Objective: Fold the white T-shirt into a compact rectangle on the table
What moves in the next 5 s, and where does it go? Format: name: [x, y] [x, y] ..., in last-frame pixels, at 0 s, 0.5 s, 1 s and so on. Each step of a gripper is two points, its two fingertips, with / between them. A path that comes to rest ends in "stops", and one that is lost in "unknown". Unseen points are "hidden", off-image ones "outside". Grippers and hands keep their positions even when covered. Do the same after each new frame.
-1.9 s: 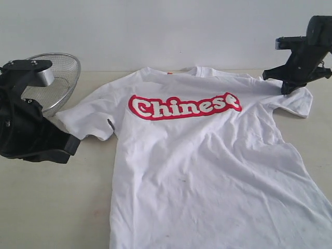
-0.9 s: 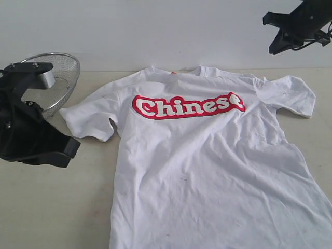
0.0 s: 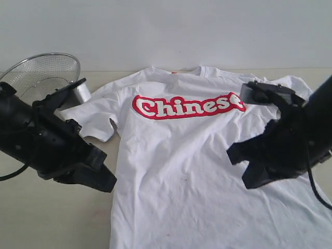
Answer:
robot's left gripper: [113, 186]/[115, 187] [129, 243]/[131, 244] outside outside outside outside outside outside outside outside outside
robot's right gripper: [244, 181]/[244, 181] [237, 231]/[238, 230] [234, 232]/[234, 232] [255, 233]/[255, 233] [262, 236]/[262, 236] outside/[185, 239] outside outside outside outside outside

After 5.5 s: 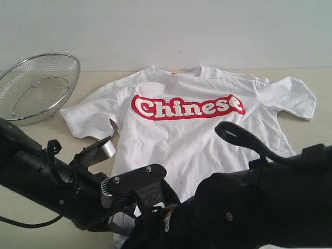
robot's left gripper: [141, 233]/[143, 233] [143, 240]/[145, 240] [85, 242]/[87, 242] [81, 246]/[83, 246] outside outside outside outside outside outside outside
robot's right gripper: outside outside outside outside outside outside outside outside outside outside [164, 227]/[164, 227]

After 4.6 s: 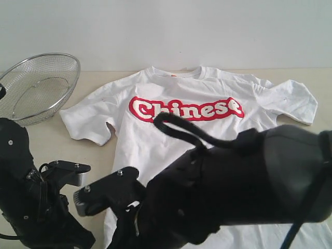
white T-shirt with red lettering: [201, 164] [203, 164] [210, 160] stops
robot's left gripper: outside outside outside [121, 235]/[123, 235] [172, 221]/[174, 220] [174, 231]/[176, 230] outside/[186, 248] outside outside outside/[197, 245] outside/[199, 244]
robot's right gripper: outside [172, 229]/[173, 228] [215, 248]/[216, 247] outside/[229, 238] [208, 240]/[229, 224] [201, 236]/[224, 221] [199, 235]/[222, 221] [198, 232]/[222, 219] [187, 232]/[225, 215] [203, 208]/[246, 192] [202, 207]/[246, 192]

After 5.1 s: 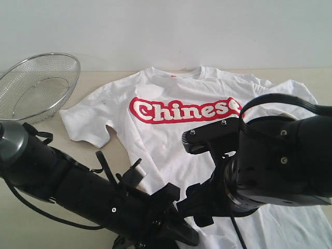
white T-shirt with red lettering: [210, 160] [210, 160] [209, 160] [205, 162] [201, 164] [198, 165] stops
robot's left gripper: outside/[201, 240] [192, 245]/[194, 243] [188, 239]/[190, 237] outside/[155, 248] outside outside outside outside [42, 241]/[44, 240] [64, 140]/[66, 140] [96, 124]/[97, 124]
robot's right gripper: [202, 207]/[245, 192] [201, 206]/[244, 190] [202, 204]/[245, 188] [202, 204]/[244, 188] [201, 205]/[243, 187] [202, 210]/[242, 189] [203, 214]/[243, 192] [203, 215]/[243, 192] [203, 215]/[243, 193] [195, 216]/[235, 195] [178, 215]/[218, 196]

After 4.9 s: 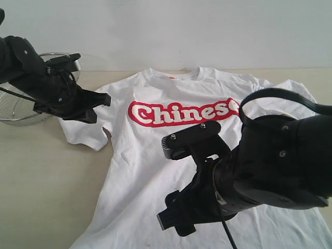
robot's left gripper: [93, 121]/[95, 121] [96, 132]/[98, 132] [93, 139]/[95, 139] [81, 138]/[83, 138] [79, 125]/[81, 125] [113, 126]/[115, 126] [111, 129]/[112, 129] [97, 120]/[99, 120] [89, 128]/[91, 128] [51, 229]/[54, 229] [43, 241]/[46, 242]
robot's right gripper: [178, 215]/[218, 196] [179, 216]/[219, 197] [181, 217]/[221, 197] [181, 217]/[221, 197] [181, 217]/[221, 197] [178, 216]/[219, 196] [178, 216]/[219, 196] [184, 215]/[219, 199] [269, 184]/[303, 181] [323, 246]/outside outside

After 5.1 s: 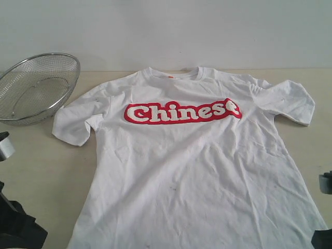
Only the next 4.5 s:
robot's left gripper: [43, 241]/[45, 241] [39, 239]/[41, 239] [39, 244]/[41, 244] [50, 205]/[52, 205] [62, 183]/[64, 182] [63, 180]/[65, 180] [63, 180]/[65, 180] [63, 181]/[65, 181] [64, 181]/[66, 181] [64, 185]/[66, 185]
robot's right gripper: outside outside outside [300, 161]/[331, 169] [297, 80]/[317, 88] [291, 87]/[309, 93] [298, 96]/[303, 97] [308, 79]/[308, 79] [283, 78]/[283, 78] [223, 85]/[223, 85]

